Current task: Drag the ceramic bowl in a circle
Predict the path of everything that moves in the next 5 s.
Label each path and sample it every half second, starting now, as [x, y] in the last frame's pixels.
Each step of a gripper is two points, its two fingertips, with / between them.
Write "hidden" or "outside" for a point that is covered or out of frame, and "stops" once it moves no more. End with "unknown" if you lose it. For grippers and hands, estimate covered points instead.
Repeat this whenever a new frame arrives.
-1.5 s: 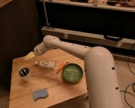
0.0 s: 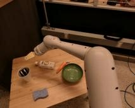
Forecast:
robot's right gripper: [24, 60]/[35, 55] [24, 60]/[35, 55] [24, 59]/[35, 54] [32, 57]/[43, 54] [42, 62]/[54, 59] [54, 69]/[68, 67] [56, 69]/[70, 68] [59, 69]/[72, 68] [73, 67]/[85, 68] [78, 68]/[88, 71] [77, 71]/[83, 73]

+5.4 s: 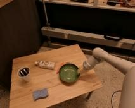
green ceramic bowl: [69, 74] [68, 74] [67, 73] [63, 73] [68, 71] [72, 73] [70, 82] [60, 79] [55, 74] [60, 74] [66, 79]
orange carrot: [61, 67] [61, 67] [61, 67] [60, 66] [60, 64] [60, 62] stops
robot's right gripper: [75, 72]/[81, 73] [74, 73]/[79, 74] [73, 72]/[76, 73] [68, 69]/[71, 69] [72, 66]/[75, 66] [81, 72]/[84, 72] [77, 79]/[80, 78] [62, 74]/[66, 73] [60, 68]/[64, 67] [70, 69]/[73, 69] [80, 74]/[83, 74]

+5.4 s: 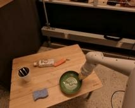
green ceramic bowl: [71, 83] [59, 82] [57, 73] [66, 72] [75, 80] [70, 81] [60, 79] [53, 75] [61, 72] [70, 73] [70, 80]
robot's right gripper: [77, 79]/[81, 78] [64, 76]/[68, 75] [64, 69]/[67, 69] [73, 72]/[76, 72] [82, 78]/[85, 79] [79, 80]/[82, 80] [64, 76]/[68, 75] [59, 71]/[62, 71] [67, 71]/[70, 71] [79, 75]/[83, 75] [79, 78]/[83, 77]

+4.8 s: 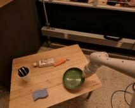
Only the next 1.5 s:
green ceramic bowl: [74, 79] [65, 82] [61, 76] [65, 71]
robot's right gripper: [81, 77]/[85, 77] [72, 77]/[75, 77] [67, 71]/[70, 71] [72, 70]/[76, 70]

